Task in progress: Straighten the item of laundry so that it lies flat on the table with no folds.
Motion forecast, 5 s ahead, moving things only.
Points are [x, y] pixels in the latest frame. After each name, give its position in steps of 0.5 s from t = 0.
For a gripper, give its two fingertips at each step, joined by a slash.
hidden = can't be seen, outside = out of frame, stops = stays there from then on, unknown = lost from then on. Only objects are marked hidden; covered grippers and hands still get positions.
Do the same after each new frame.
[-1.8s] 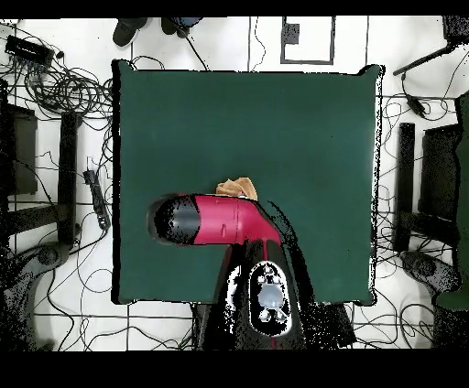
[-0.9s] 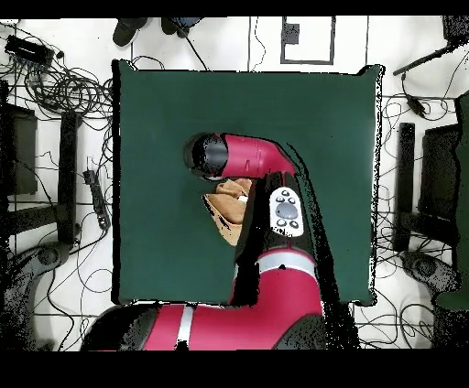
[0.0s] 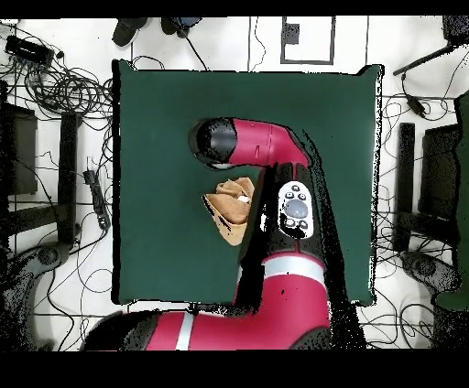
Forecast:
gripper: [220, 144]/[235, 143] [205, 146]/[222, 145] [206, 150]/[224, 150] [218, 158]/[236, 159] [215, 182]/[231, 182] [215, 189]/[231, 189] [214, 191]/[230, 191] [212, 193]/[228, 193] [214, 189]/[229, 189] [221, 193]/[221, 193] [218, 193]/[222, 193]

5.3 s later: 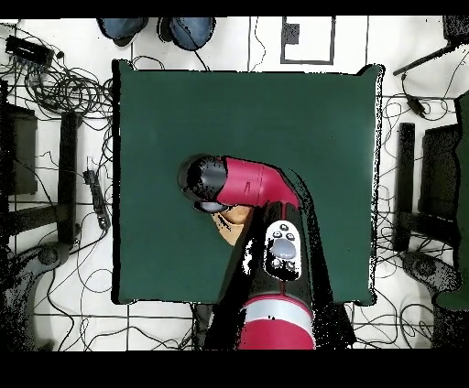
tan towel: [232, 209] [232, 210] [232, 210] [232, 211] [232, 211] [232, 211] [231, 211] [230, 212] [218, 219] [212, 231] [212, 233]
gripper: [211, 193]/[226, 194] [203, 206]/[218, 206] [200, 219]/[215, 220] [198, 225]/[214, 226] [199, 226]/[214, 227] [201, 227]/[216, 228] [210, 230]/[210, 230] [205, 231]/[205, 231] [191, 247]/[191, 247] [184, 269]/[184, 269] [196, 268]/[196, 268]

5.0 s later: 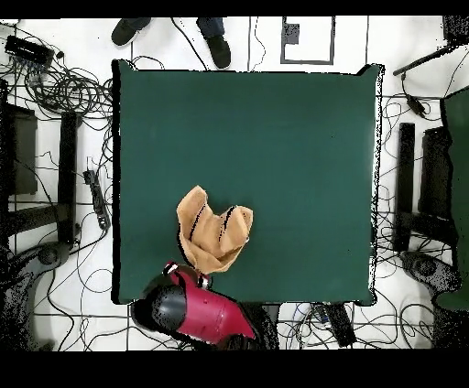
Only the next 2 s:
tan towel: [213, 232] [210, 239] stops
gripper: [195, 269]/[195, 269] [179, 281]/[179, 281] stops

